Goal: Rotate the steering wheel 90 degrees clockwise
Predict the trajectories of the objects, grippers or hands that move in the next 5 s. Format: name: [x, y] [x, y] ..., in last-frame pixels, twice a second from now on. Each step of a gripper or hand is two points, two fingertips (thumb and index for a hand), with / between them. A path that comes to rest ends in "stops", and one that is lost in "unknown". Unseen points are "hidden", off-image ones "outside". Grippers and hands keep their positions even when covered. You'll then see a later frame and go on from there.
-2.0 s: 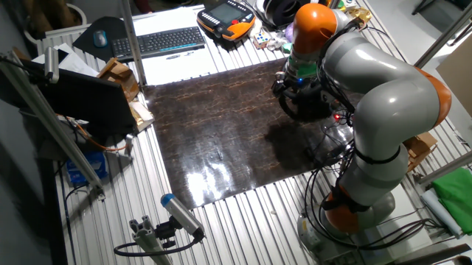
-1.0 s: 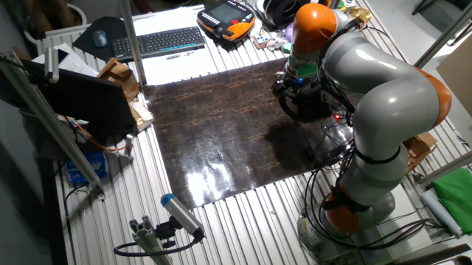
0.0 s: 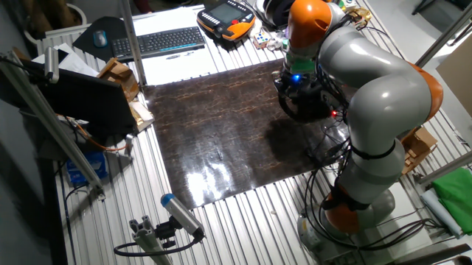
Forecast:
robot gripper: [296, 93]/[311, 86] [297, 92]/[312, 86] [297, 90]/[313, 86] [298, 89]/[314, 87] [299, 87]/[316, 88] [300, 85]/[316, 88] [301, 83]/[316, 88] [298, 80]/[312, 88] [296, 77]/[309, 88] [296, 73]/[308, 85] [297, 73]/[308, 85]
human hand: outside outside outside outside [157, 10]/[153, 13] [160, 10]/[156, 12] [163, 10]/[159, 12] [165, 9]/[160, 12] stops

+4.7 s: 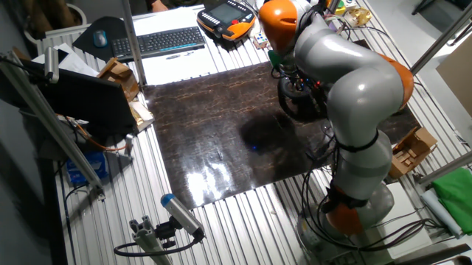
robot gripper: [296, 72]/[308, 85] [297, 73]/[308, 86] [298, 74]/[310, 87] [301, 75]/[312, 88] [304, 76]/[315, 89] stops

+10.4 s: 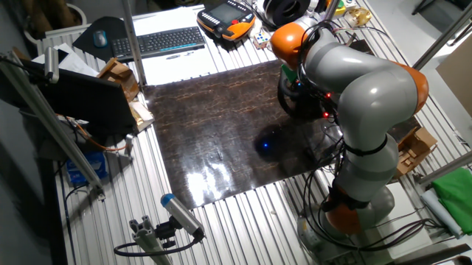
robot gripper: [306, 84]/[310, 88] [304, 83]/[308, 87] [304, 82]/[307, 87] [302, 82]/[306, 86] [303, 81]/[307, 85] [303, 81]/[306, 85] [302, 80]/[306, 84] [301, 79]/[305, 85] [299, 78]/[306, 87] [298, 77]/[308, 88] [303, 76]/[313, 88]

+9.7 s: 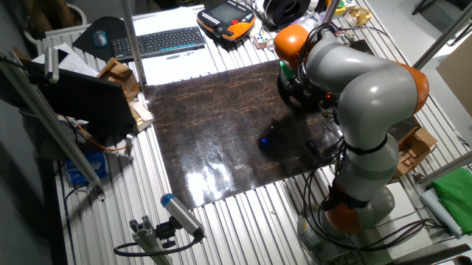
robot gripper: [297, 73]/[309, 83] [303, 71]/[315, 82] [308, 70]/[319, 80] [311, 71]/[322, 81] [313, 72]/[325, 82] [313, 71]/[324, 82] [311, 71]/[323, 80] [309, 71]/[322, 80] [308, 74]/[322, 81] [306, 76]/[320, 82] [304, 77]/[319, 82]

